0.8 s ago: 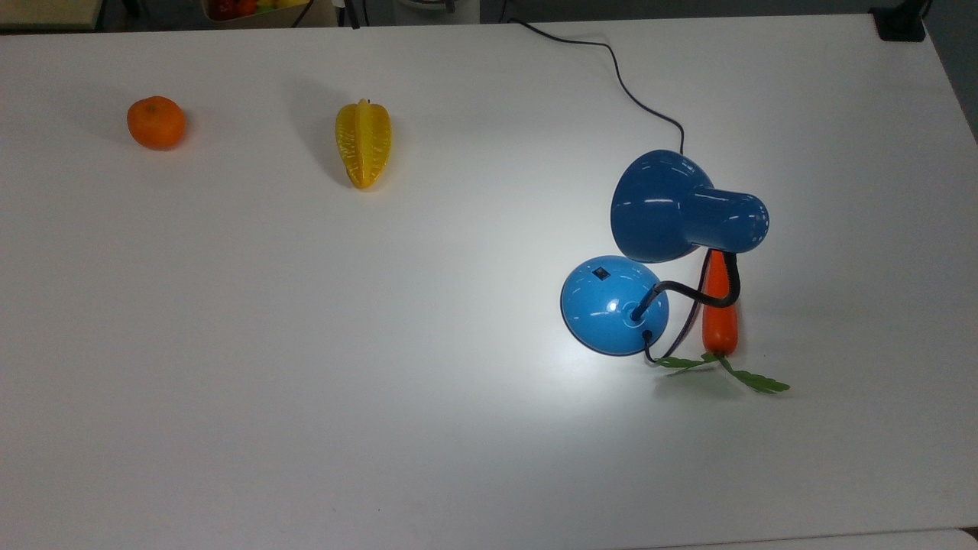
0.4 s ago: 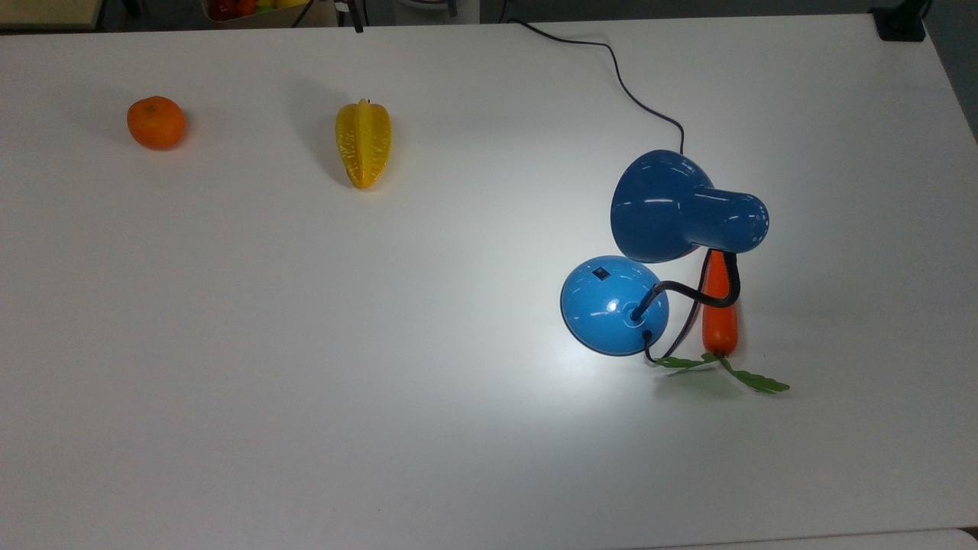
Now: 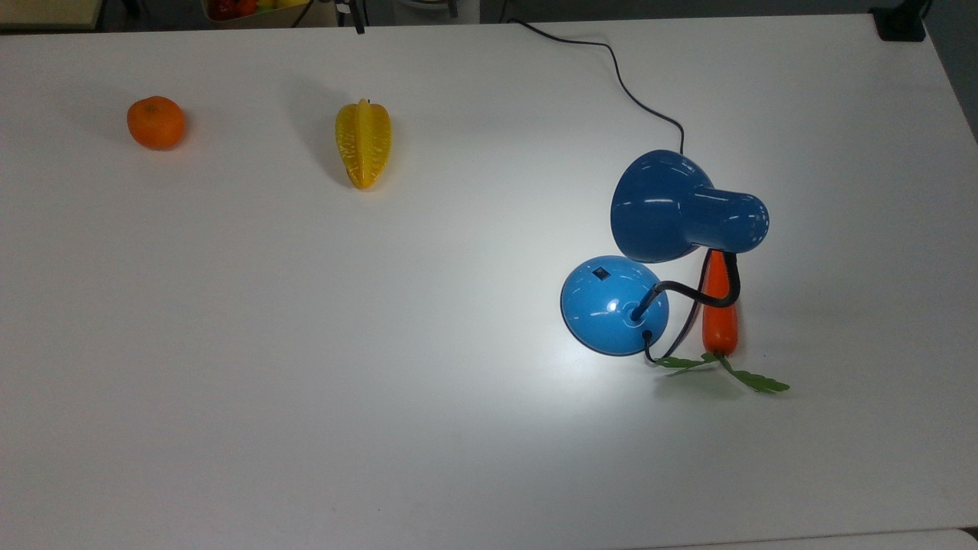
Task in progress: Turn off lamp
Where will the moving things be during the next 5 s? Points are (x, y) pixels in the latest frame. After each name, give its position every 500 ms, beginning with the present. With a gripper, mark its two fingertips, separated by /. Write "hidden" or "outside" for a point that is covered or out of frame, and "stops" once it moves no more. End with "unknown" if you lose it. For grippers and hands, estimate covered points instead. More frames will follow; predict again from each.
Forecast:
gripper: (367, 29)/(449, 16) (369, 33)/(452, 20) (388, 41)/(436, 34) (415, 50)/(417, 50) (440, 60)/(441, 59) (471, 81)/(472, 81) (505, 127)/(505, 127) (545, 186)/(545, 186) (573, 226)/(574, 226) (588, 250)/(589, 250) (592, 266)/(593, 266)

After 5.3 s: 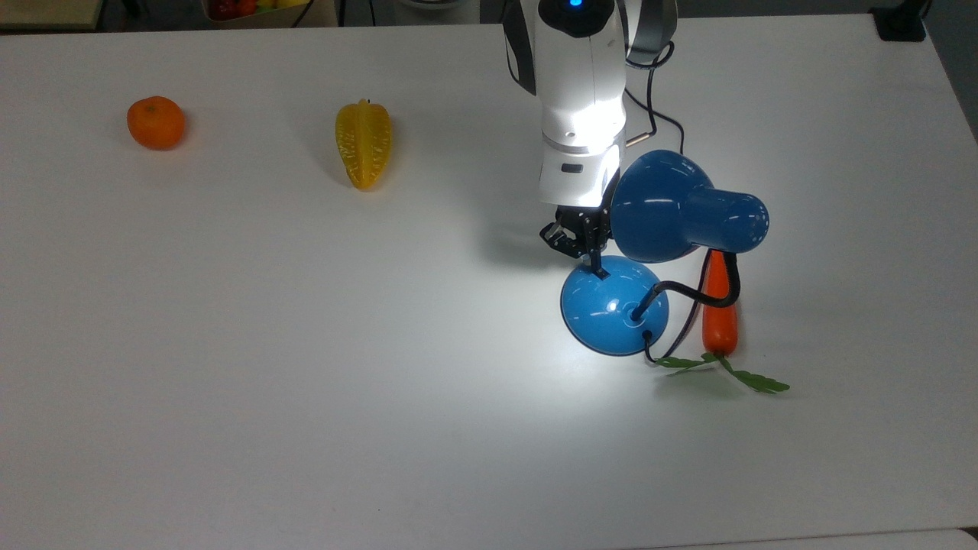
gripper: (593, 268)/(593, 268) (607, 271)/(607, 271) (607, 272)/(607, 271) (606, 272)/(607, 271) (597, 268)/(597, 268) (580, 264)/(581, 264) (540, 185)/(548, 181) (455, 90)/(519, 67) (408, 19)/(488, 9) (388, 11)/(471, 3) (380, 23)/(464, 12)

